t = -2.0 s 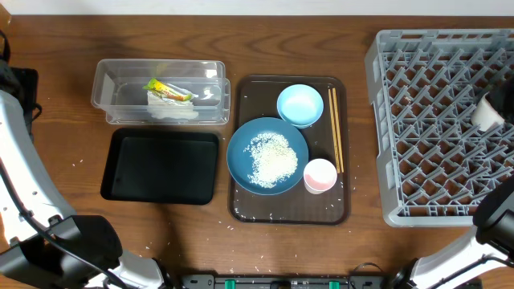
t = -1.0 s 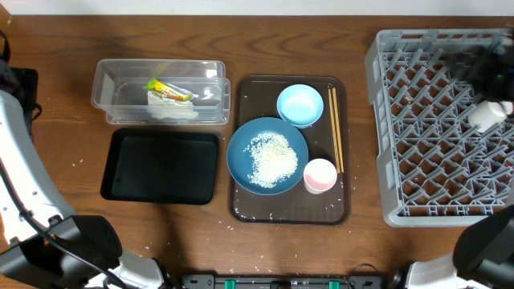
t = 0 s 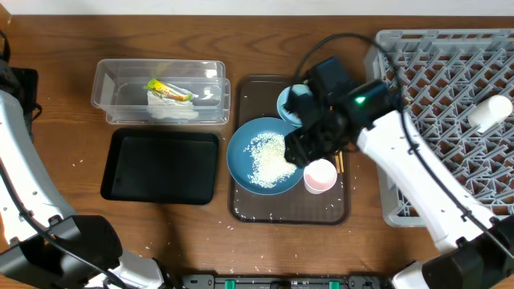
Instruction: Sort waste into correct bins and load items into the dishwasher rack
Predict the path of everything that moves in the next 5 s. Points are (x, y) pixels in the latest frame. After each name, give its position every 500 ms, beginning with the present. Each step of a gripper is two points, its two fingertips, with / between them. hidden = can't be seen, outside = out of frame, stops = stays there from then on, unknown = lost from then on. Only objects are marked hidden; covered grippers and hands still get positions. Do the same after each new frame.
pink cup: (320, 176) (320, 176) (320, 176) (320, 174) (326, 165) (396, 117) (480, 63) (512, 47) (511, 61) (512, 68) (512, 67)
robot's right gripper: (287, 160)/(307, 150) (296, 176)/(318, 170) (300, 180)/(315, 178) (305, 174)/(307, 174) (312, 168)/(312, 168) (397, 69)/(397, 69) outside outside outside outside outside

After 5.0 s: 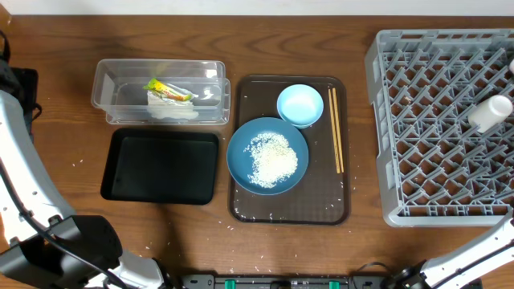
pink cup: (512, 67) (512, 60) hidden hidden (512, 55) (511, 69) (510, 82) (509, 96) hidden hidden (509, 96)
robot's right gripper: outside outside outside outside outside outside outside outside (421, 44)/(450, 55) (318, 91)/(342, 86) (324, 116)/(344, 114)

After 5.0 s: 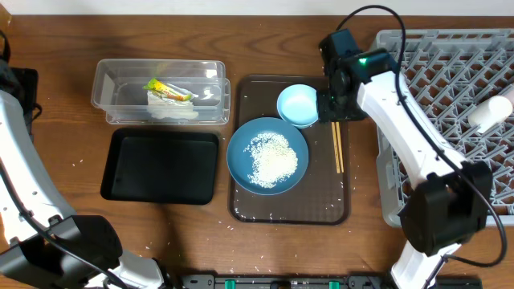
wooden chopstick: (333, 131) (333, 131) (333, 131) (333, 131) (333, 131) (330, 132) (349, 122) (371, 112) (392, 102) hidden hidden
robot's right gripper: (324, 117)/(344, 115) (326, 118)/(342, 117) (328, 131)/(339, 130) (328, 133)/(337, 132) (327, 132)/(335, 132) (330, 132)/(330, 132) (377, 81)/(377, 81) (402, 76)/(402, 76) (394, 84)/(410, 84) (376, 90)/(393, 91) (333, 113)/(350, 112)

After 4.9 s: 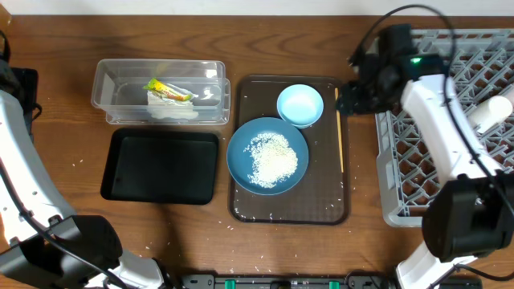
wooden chopstick: (339, 130) (339, 130) (339, 130) (339, 130) (338, 130) (338, 130) (341, 126) (367, 100) (411, 85) (398, 93) hidden
robot's right gripper: (336, 108)/(353, 107) (333, 120)/(347, 118) (333, 113)/(346, 112) (331, 118)/(343, 117) (330, 121)/(340, 121) (335, 121)/(338, 121) (336, 121)/(336, 121) (376, 83)/(376, 83) (413, 74)/(413, 74) (394, 85)/(414, 87) (364, 84)/(385, 87)

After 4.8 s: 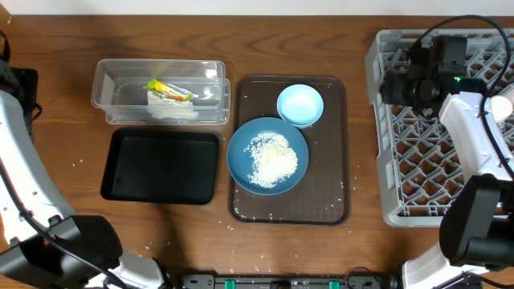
light blue bowl: (300, 106) (300, 106) (300, 106) (300, 106) (300, 106) (300, 106) (300, 106) (299, 105) (305, 88) (367, 61) (435, 61)
robot's right gripper: (378, 88)/(400, 90) (330, 85)/(359, 88) (326, 83)/(355, 89) (305, 88)/(331, 91) (291, 93)/(324, 90) (274, 92)/(294, 90) (265, 103)/(282, 102) (273, 107)/(278, 107) (282, 87)/(282, 87) (351, 51)/(351, 51) (417, 58)/(417, 58)

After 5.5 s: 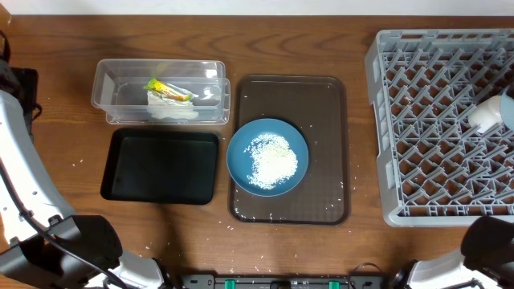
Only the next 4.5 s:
light blue bowl: (512, 111) hidden hidden (512, 118) (512, 115) (510, 118) (506, 122) stops
robot's right gripper: (512, 89)/(512, 89) outside outside outside outside outside outside outside outside (503, 101)/outside

